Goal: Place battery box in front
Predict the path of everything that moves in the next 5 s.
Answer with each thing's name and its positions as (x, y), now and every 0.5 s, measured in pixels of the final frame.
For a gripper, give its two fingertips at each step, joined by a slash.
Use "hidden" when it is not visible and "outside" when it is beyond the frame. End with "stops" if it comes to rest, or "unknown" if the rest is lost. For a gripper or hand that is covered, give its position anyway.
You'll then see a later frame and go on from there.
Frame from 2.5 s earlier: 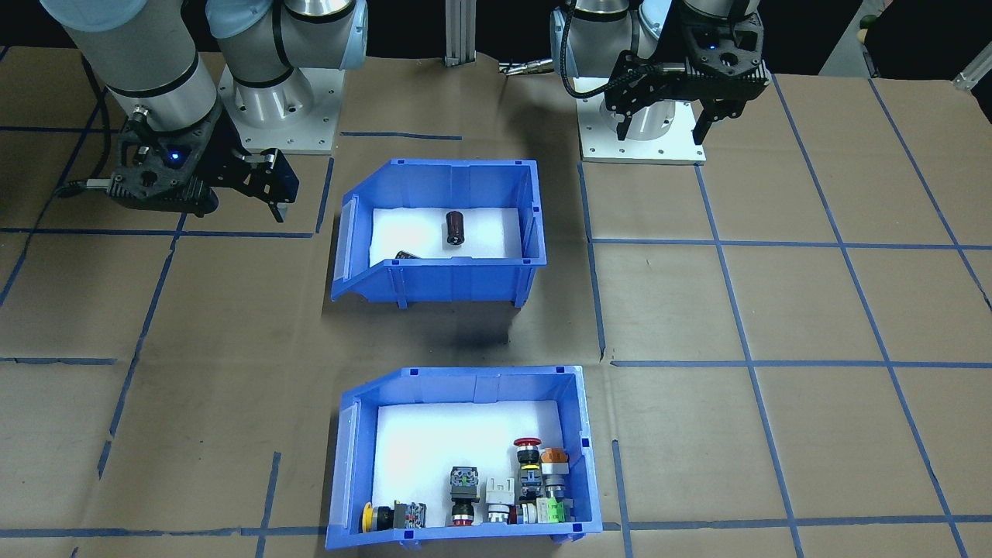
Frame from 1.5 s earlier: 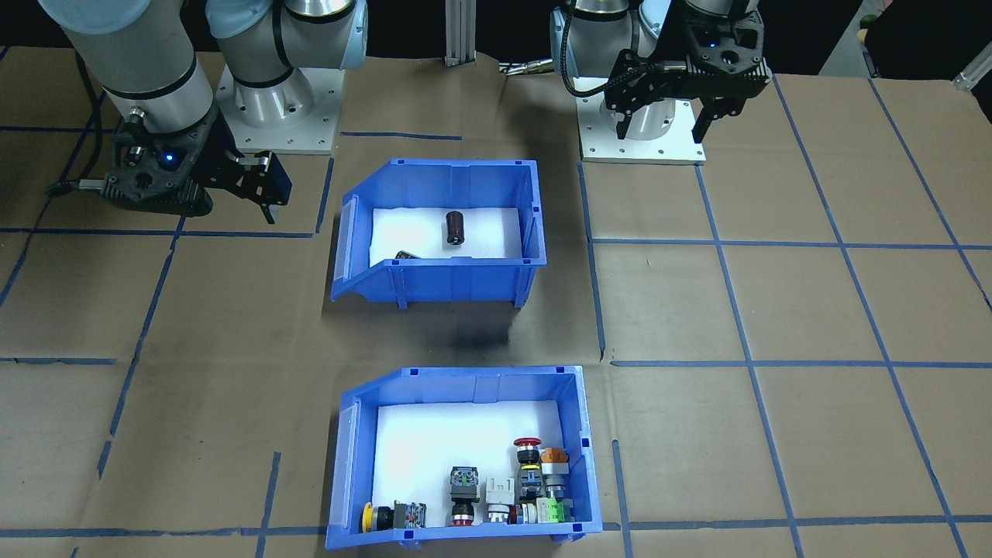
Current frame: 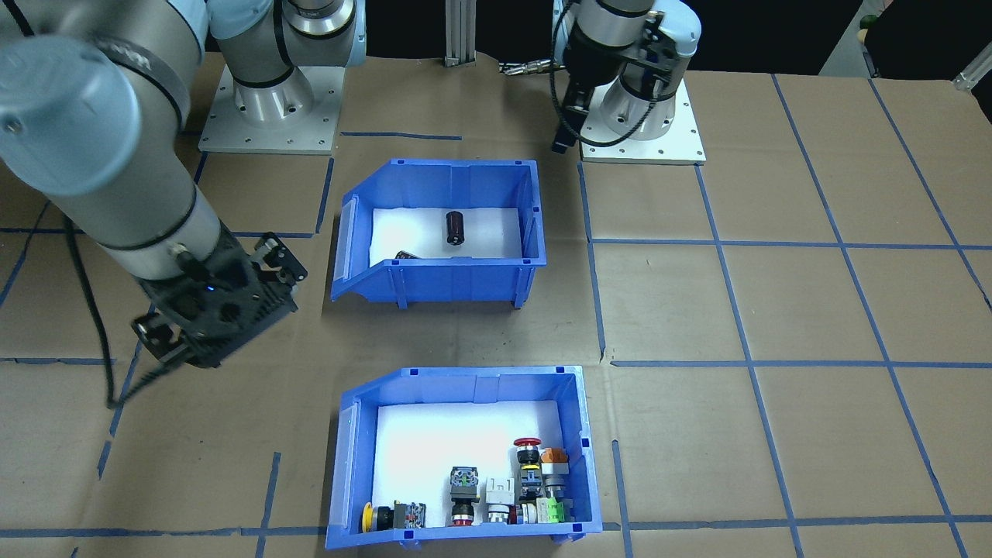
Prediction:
blue bin with dark batteries: (442, 231) (442, 231) (442, 231) (442, 231) (442, 231) (444, 228) (449, 222) (474, 231) (527, 262) (533, 339) (538, 416)
blue bin with push buttons: (463, 456) (463, 456) (463, 456) (463, 456) (463, 456) (459, 457) (451, 460) (394, 475) (269, 504) (182, 466) (94, 428)
left gripper: (295, 304)/(211, 347) (376, 385)/(362, 372) (458, 412)/(464, 379) (495, 413)/(497, 382) (494, 420)/(495, 391) (488, 421)/(490, 396) (480, 417)/(482, 398) (423, 430)/(426, 411) (294, 462)/(301, 440) (174, 422)/(181, 404) (53, 383)/(62, 367)
right gripper: (558, 152)/(583, 133) (507, 164)/(521, 143) (487, 170)/(492, 148) (483, 175)/(485, 154) (477, 184)/(478, 164) (478, 183)/(479, 166) (483, 176)/(484, 164) (504, 186)/(504, 176) (546, 220)/(546, 209) (564, 295)/(563, 282) (582, 370)/(580, 354)

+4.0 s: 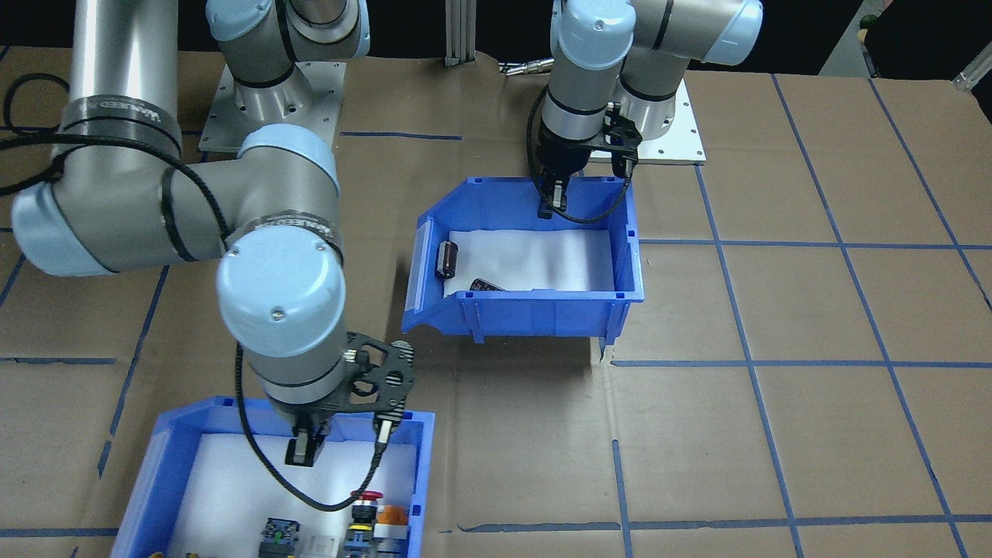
blue bin with dark batteries: (527, 259) (533, 336) (538, 413) (499, 445) (449, 466) stops
blue bin with push buttons: (273, 505) (185, 467) (98, 429) (105, 375) (136, 317) (146, 302) (154, 293) (196, 277) (256, 262) (321, 250) (370, 246)
left gripper: (299, 463)/(305, 442) (178, 424)/(186, 405) (58, 384)/(67, 368) (70, 325)/(78, 312) (114, 262)/(121, 251) (127, 246)/(134, 235) (137, 237)/(143, 226) (190, 223)/(195, 213) (264, 209)/(266, 200) (339, 200)/(340, 190) (393, 197)/(393, 188)
right gripper: (546, 217)/(546, 206) (563, 292)/(563, 279) (581, 367)/(579, 352) (545, 403)/(544, 386) (496, 429)/(496, 411) (494, 429)/(494, 406) (498, 426)/(498, 397) (525, 398)/(533, 364) (561, 341)/(589, 312) (594, 246)/(656, 239) (615, 178)/(698, 185)

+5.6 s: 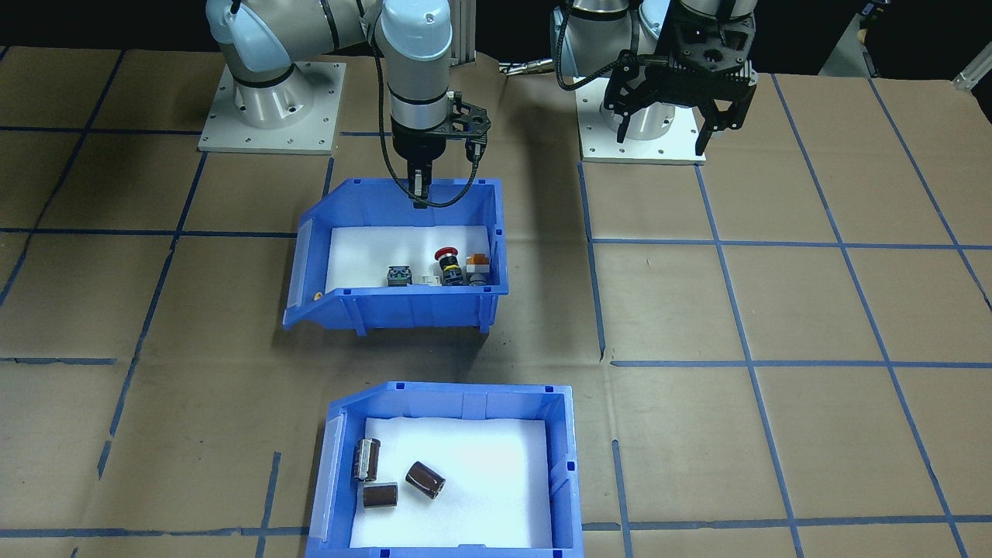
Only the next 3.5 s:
left gripper: (420, 208)/(420, 198) (415, 214)/(416, 195) (407, 220)/(406, 193) (358, 223)/(325, 204) (309, 225)/(243, 214) (275, 227)/(188, 222) stops
right gripper: (620, 141)/(699, 153) (627, 148)/(706, 162) (634, 155)/(713, 169) stops

